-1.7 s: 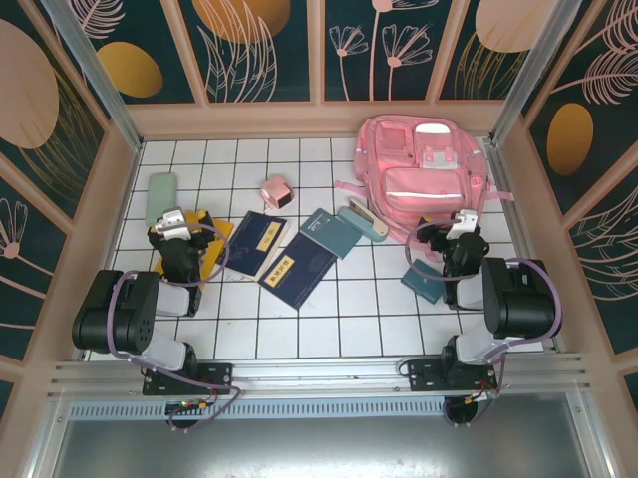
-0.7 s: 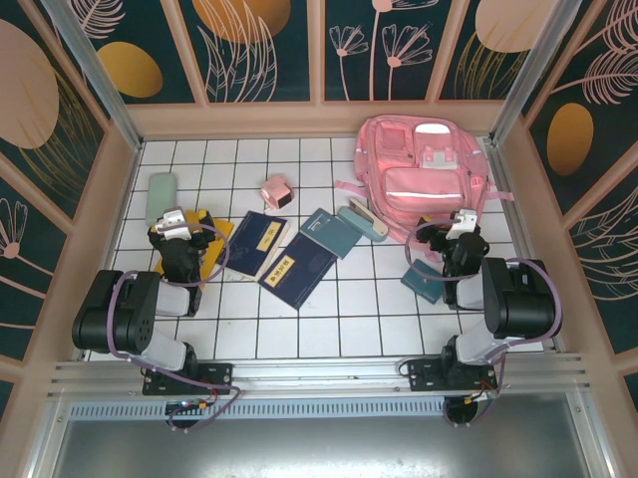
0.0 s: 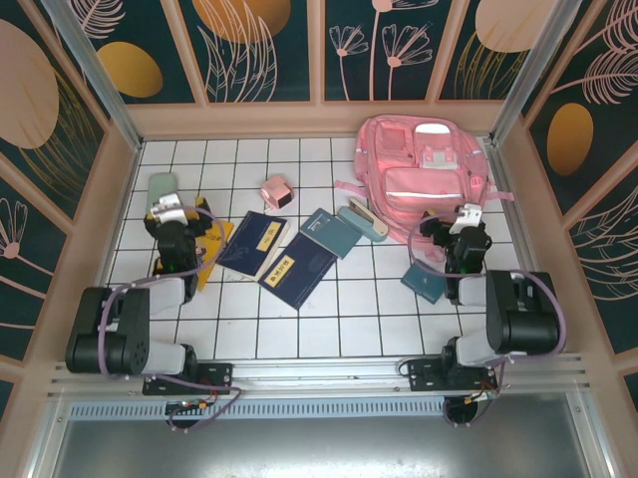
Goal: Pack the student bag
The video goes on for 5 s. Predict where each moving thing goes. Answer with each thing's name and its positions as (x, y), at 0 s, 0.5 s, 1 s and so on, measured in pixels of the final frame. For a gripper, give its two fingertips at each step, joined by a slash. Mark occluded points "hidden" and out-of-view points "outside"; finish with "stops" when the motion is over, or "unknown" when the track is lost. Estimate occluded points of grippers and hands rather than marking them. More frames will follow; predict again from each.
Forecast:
pink backpack: (420, 180) (420, 180) (415, 178) (398, 176) (382, 178) (381, 179) (380, 181) (378, 180) (375, 179) (372, 179) (368, 177)
navy notebook with yellow label: (298, 271) (298, 271) (297, 274) (291, 283) (286, 292) stops
teal notebook: (331, 233) (331, 233) (329, 235) (319, 241) (310, 246) stops
blue and cream stapler: (363, 220) (363, 220) (353, 217) (320, 206) (292, 195) (290, 194) (289, 193) (286, 192) (282, 191) stops
pink pencil sharpener: (276, 192) (276, 192) (276, 192) (273, 192) (268, 192) (267, 192) (265, 192) (262, 192) (259, 192) stops
robot's left gripper: (159, 210)/(195, 200) (156, 172)/(187, 152) (194, 195)/(222, 177) (194, 199)/(224, 182) (209, 203)/(236, 189) (286, 205)/(313, 198) (329, 234)/(348, 233) (319, 230)/(333, 230) (314, 227)/(328, 226) (334, 231)/(350, 231) (383, 241)/(394, 243)
robot's right gripper: (433, 210)/(466, 216) (468, 165)/(494, 188) (436, 202)/(460, 223) (368, 221)/(396, 234) (312, 224)/(341, 232) (379, 208)/(401, 219) (414, 234)/(425, 240) (414, 238)/(422, 242) (404, 234)/(412, 236) (419, 216)/(432, 225) (420, 216)/(420, 217)

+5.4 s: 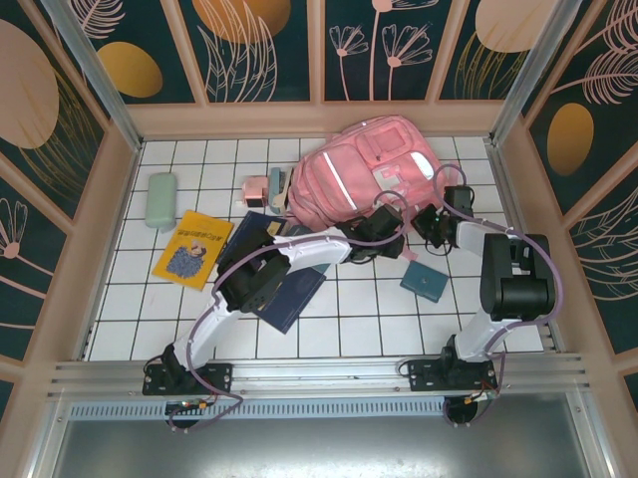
pink backpack: (366, 175) (366, 175) (366, 175) (366, 175) (367, 176) (375, 178) (384, 182) stops
robot's left gripper: (388, 241)/(397, 243) (395, 239)/(402, 240) (392, 239)/(399, 239) (388, 239)/(398, 240) (393, 236)/(393, 236) (372, 232)/(372, 232) (327, 225)/(327, 225) (341, 227)/(345, 226) (380, 240)/(390, 240) (379, 243)/(389, 241) (381, 237)/(386, 236)
robot's right gripper: (414, 224)/(414, 224) (414, 224)/(414, 224) (414, 224)/(414, 224) (413, 224)/(413, 225) (414, 224)/(414, 224) (426, 221)/(426, 222) (436, 217)/(436, 218) stops

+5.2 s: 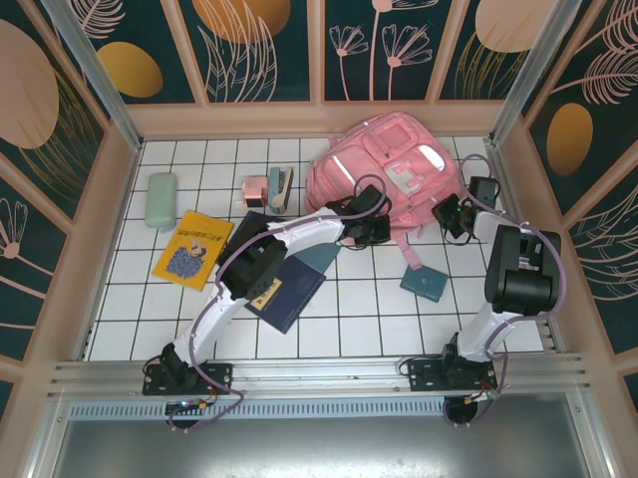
pink backpack: (385, 178) (387, 178) (388, 178) (398, 181) (402, 181) (402, 181) (402, 181) (402, 180) (405, 181) (396, 179) (390, 180)
robot's left gripper: (383, 236)/(383, 236) (355, 237)/(355, 237) (312, 218)/(312, 218) (354, 236)/(354, 236) (362, 242)/(362, 242) (361, 245)/(362, 245) (361, 245)/(362, 245) (355, 247)/(355, 247) (327, 212)/(327, 212) (325, 210)/(325, 210) (345, 232)/(345, 232)
robot's right gripper: (435, 212)/(435, 213) (434, 214)/(434, 215) (437, 211)/(441, 216) (412, 202)/(423, 215) (382, 224)/(391, 240) (387, 226)/(396, 244) (371, 235)/(379, 254) (377, 245)/(377, 246) (397, 240)/(398, 241) (410, 233)/(411, 233) (425, 212)/(435, 228)

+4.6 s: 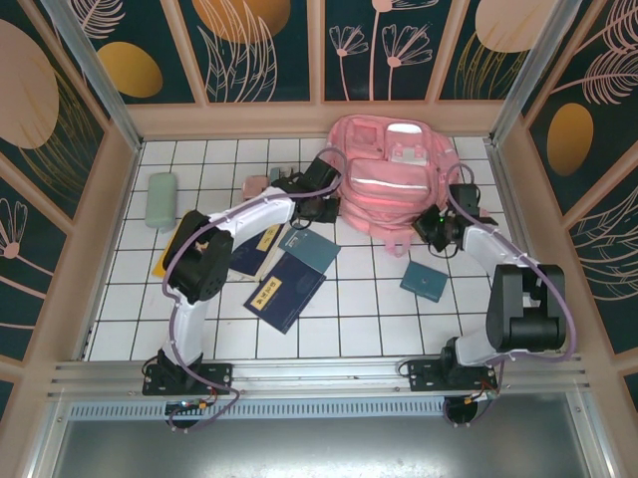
pink backpack: (392, 178) (390, 181) (388, 183) (389, 183) (392, 182) (389, 183) (387, 184) (395, 188) (405, 192) stops
robot's left gripper: (328, 213)/(328, 213) (345, 233)/(345, 233) (345, 233)/(345, 233) (338, 227)/(339, 228) (324, 192)/(324, 192) (319, 182)/(319, 182) (301, 188)/(315, 185) (322, 209)/(334, 205) (324, 185)/(335, 182) (303, 181)/(323, 177) (237, 216)/(261, 209)
robot's right gripper: (415, 227)/(416, 228) (416, 215)/(426, 232) (378, 225)/(386, 243) (385, 232)/(386, 232) (387, 230)/(387, 230) (347, 222)/(351, 226) (365, 207)/(377, 215) (388, 230)/(400, 236) (342, 233)/(354, 237) (337, 226)/(350, 229) (315, 222)/(330, 225)

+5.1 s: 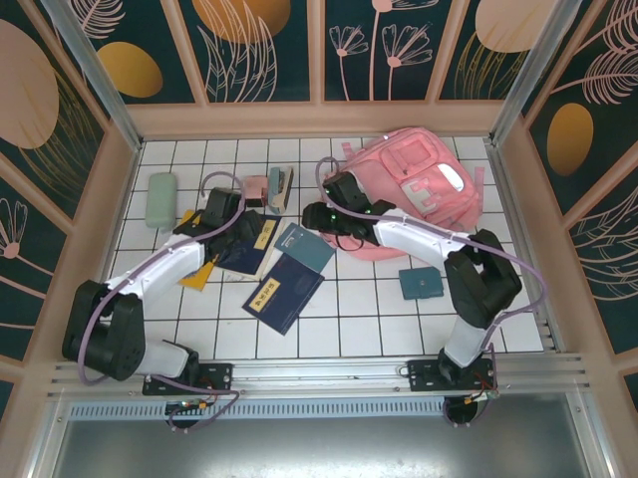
navy notebook with yellow label: (249, 244) (249, 245) (253, 249) (254, 249) (252, 248) (254, 248) (259, 243) (255, 241) (254, 218) (260, 212) (268, 196)
navy notebook with yellow label: (283, 294) (283, 294) (290, 299) (292, 301) stops
robot's left gripper: (228, 229)/(252, 221) (234, 256)/(241, 253) (242, 262)/(247, 258) (228, 260)/(242, 250) (220, 260)/(236, 252) (231, 258)/(243, 250) (251, 249)/(260, 240) (246, 249)/(248, 248) (245, 225)/(247, 224) (251, 220)/(253, 219) (259, 203)/(260, 202)
robot's right gripper: (307, 219)/(322, 222) (272, 246)/(285, 248) (269, 246)/(281, 249) (269, 244)/(280, 246) (270, 245)/(282, 246) (269, 247)/(280, 248) (271, 244)/(282, 245) (272, 243)/(283, 244) (316, 195)/(330, 193) (350, 208)/(366, 205) (366, 209)/(366, 209)

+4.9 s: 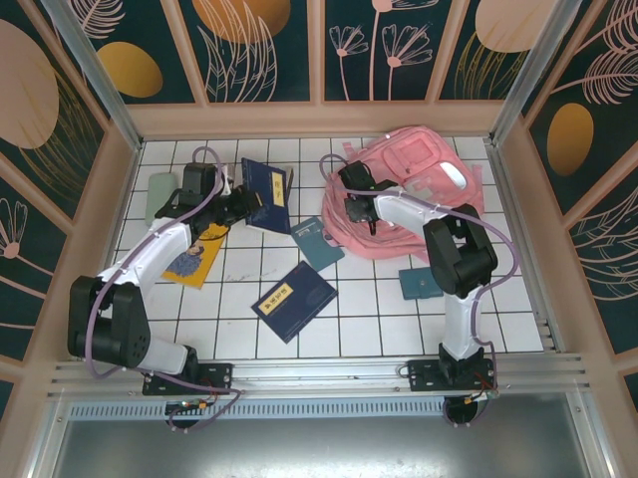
pink backpack: (403, 193) (398, 192) (394, 190) (393, 186) (391, 183) (392, 181) (392, 181) (394, 187) (398, 191) (403, 195) (406, 197)
navy notebook with yellow label: (266, 196) (274, 194) (298, 191) (345, 182) (389, 187) hidden hidden hidden hidden hidden hidden
robot's left gripper: (256, 204)/(258, 203) (264, 202)/(266, 201) (286, 196)/(288, 195) (330, 188)/(331, 186) (384, 190)/(386, 188) (403, 191)/(405, 189) (390, 198)/(404, 189) (348, 203)/(368, 194) (289, 207)/(313, 194) (208, 229)/(234, 211) (195, 260)/(220, 242)
robot's right gripper: (361, 211)/(371, 209) (360, 195)/(361, 195) (359, 176)/(360, 176) (383, 151)/(384, 151) (383, 146)/(384, 147) (386, 143)/(387, 143) (389, 143)/(390, 144) (384, 151)/(384, 152) (383, 172)/(385, 174) (354, 168)/(365, 173) (316, 189)/(330, 193)

